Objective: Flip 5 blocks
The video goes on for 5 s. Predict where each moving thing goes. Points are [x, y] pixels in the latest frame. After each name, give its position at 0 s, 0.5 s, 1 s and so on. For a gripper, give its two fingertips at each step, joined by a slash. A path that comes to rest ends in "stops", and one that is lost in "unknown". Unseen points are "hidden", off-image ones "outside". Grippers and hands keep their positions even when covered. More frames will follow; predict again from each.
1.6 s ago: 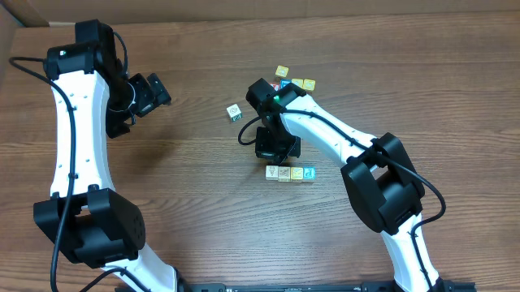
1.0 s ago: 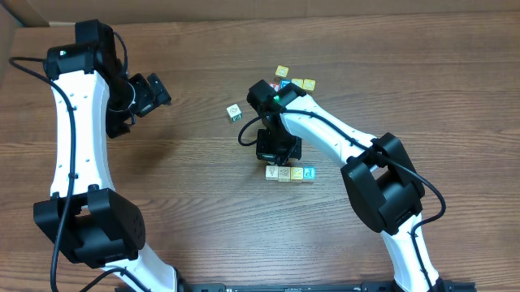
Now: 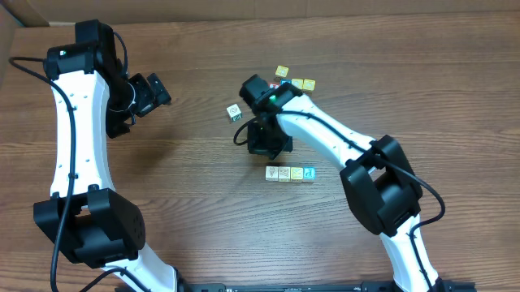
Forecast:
white block with green side: [234, 113] [234, 113] [234, 113] [234, 113] hidden hidden hidden [251, 151] [246, 165] [245, 165] [248, 169]
robot's right gripper: [263, 155]/[264, 155] [235, 143]/[260, 137] [220, 99]/[250, 85] [221, 104]/[244, 92] [229, 115]/[246, 108] [232, 117]/[244, 112] [242, 131]/[251, 127] [247, 154]/[257, 152] [238, 168]/[258, 162] [226, 150]/[240, 146] [246, 160]/[246, 160]

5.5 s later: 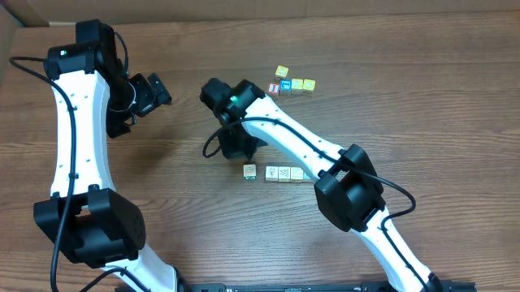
robot's left gripper: [133, 129]/[168, 105] [133, 129]/[168, 105] [133, 129]/[168, 105] [145, 120]/[175, 97] [202, 135]/[219, 129] [229, 148]/[229, 148] [233, 163]/[233, 163] [236, 169]/[236, 169] [241, 170]/[241, 170] [239, 174]/[239, 174] [246, 175]/[246, 175]
robot's right gripper: [243, 156]/[244, 156] [227, 162]/[230, 162] [256, 144]/[256, 144] [366, 99]/[379, 103] [417, 84]/[450, 107] [431, 65]/[461, 90] stops

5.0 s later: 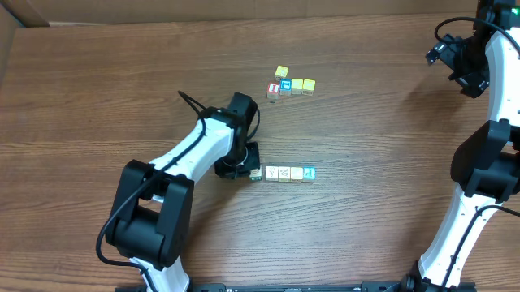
robot's left gripper: [246, 175]/[246, 175] [250, 173]/[250, 173] [247, 170]/[247, 170] [257, 152]/[257, 152] [257, 164]/[258, 164] [257, 152]/[257, 152] [241, 164]/[241, 164] [249, 171]/[249, 171] [251, 170]/[251, 170] [246, 161]/[246, 161] [234, 152]/[234, 152]

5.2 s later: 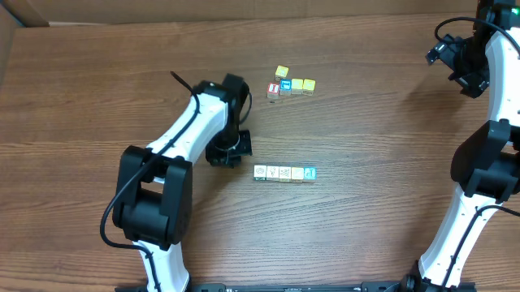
robot's left gripper: [236, 167]/[236, 167] [248, 172]/[248, 172] [251, 170]/[251, 170] [248, 171]/[248, 171] [219, 130]/[219, 130] [212, 136]/[212, 136] [221, 154]/[221, 154] [235, 162]/[235, 162] [238, 164]/[238, 164] [238, 163]/[238, 163] [242, 169]/[242, 169]
robot's right gripper: [431, 65]/[461, 90] [420, 76]/[450, 102] [398, 86]/[430, 110] [387, 90]/[420, 111] [391, 94]/[391, 94] [360, 153]/[360, 153] [345, 165]/[345, 165] [332, 176]/[332, 176] [329, 173]/[329, 173] [325, 173]/[325, 173] [323, 177]/[323, 177]

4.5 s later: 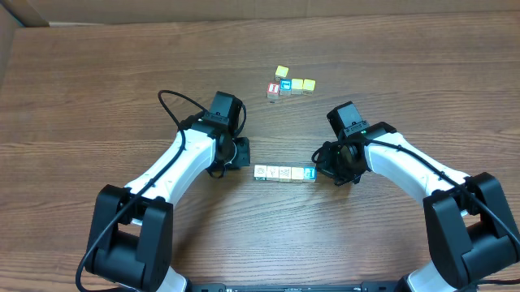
white block with green side: [260, 173] [260, 173] [260, 173] [260, 173] [259, 173] [256, 173] [248, 173] stops
white block with cone picture: [273, 174] [273, 174] [273, 174] [272, 174] [271, 174] [269, 174] [261, 174] stops
white block with W: [285, 174] [285, 174] [285, 174] [284, 174] [283, 174] [281, 174] [273, 174] stops
yellow block: [297, 174] [297, 174] [297, 174] [296, 174] [296, 174] [294, 174] [285, 175] stops
blue letter block: [310, 174] [310, 174] [310, 174] [309, 174] [309, 173] [306, 173] [297, 176] stops
robot's left gripper: [238, 163]/[238, 163] [242, 169]/[242, 169] [246, 170]/[246, 170] [246, 170]/[246, 170] [240, 168]/[240, 168] [232, 170]/[232, 170] [232, 172]/[232, 172] [224, 154]/[224, 154] [224, 163]/[224, 162] [232, 168]/[232, 168] [232, 174]/[232, 174]
robot's right gripper: [325, 173]/[325, 173] [323, 177]/[323, 177] [319, 175]/[319, 175] [318, 174]/[318, 174] [317, 171]/[317, 171] [316, 171]/[316, 171] [306, 175]/[306, 175] [327, 165]/[327, 165] [313, 177]/[313, 177] stops

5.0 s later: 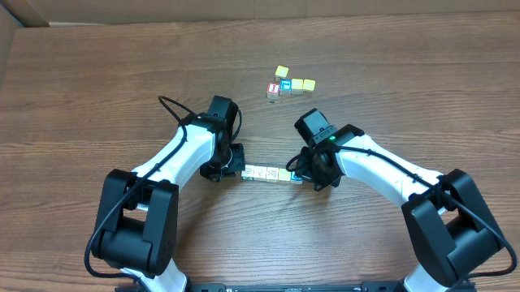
white block with green side: [248, 172] [248, 172] [247, 172] [247, 170] [247, 166] [248, 161] [247, 157] stops
white block with cone picture: [260, 174] [260, 174] [259, 174] [258, 172] [259, 169] [258, 167] [255, 165] [251, 165] [250, 164] [247, 164] [245, 168]
white block with W: [272, 174] [272, 174] [272, 174] [271, 174] [271, 172] [268, 172] [263, 174] [255, 176] [253, 175] [246, 176] [239, 182]
yellow block: [284, 175] [284, 175] [284, 175] [283, 176] [282, 176] [278, 178] [271, 182] [261, 186] [258, 187] [245, 189] [228, 196]
blue letter block: [297, 176] [297, 176] [296, 176] [295, 177] [294, 180] [289, 185] [280, 192] [268, 197] [264, 198] [256, 199] [248, 200]
robot's left gripper: [232, 174]/[232, 174] [234, 169]/[235, 169] [237, 170]/[238, 170] [238, 168]/[238, 168] [240, 162]/[240, 162] [241, 156]/[241, 156] [241, 151]/[241, 151] [241, 148]/[241, 148] [241, 148]/[241, 148] [242, 147]/[242, 147] [238, 131]/[238, 131]
robot's right gripper: [309, 178]/[309, 178] [306, 179]/[306, 179] [305, 178]/[305, 178] [304, 179]/[304, 179] [303, 183]/[303, 183] [298, 189]/[298, 189] [288, 197]/[288, 197] [276, 204]/[276, 204] [273, 204]/[275, 207] [266, 198]/[277, 215] [262, 195]/[282, 216]

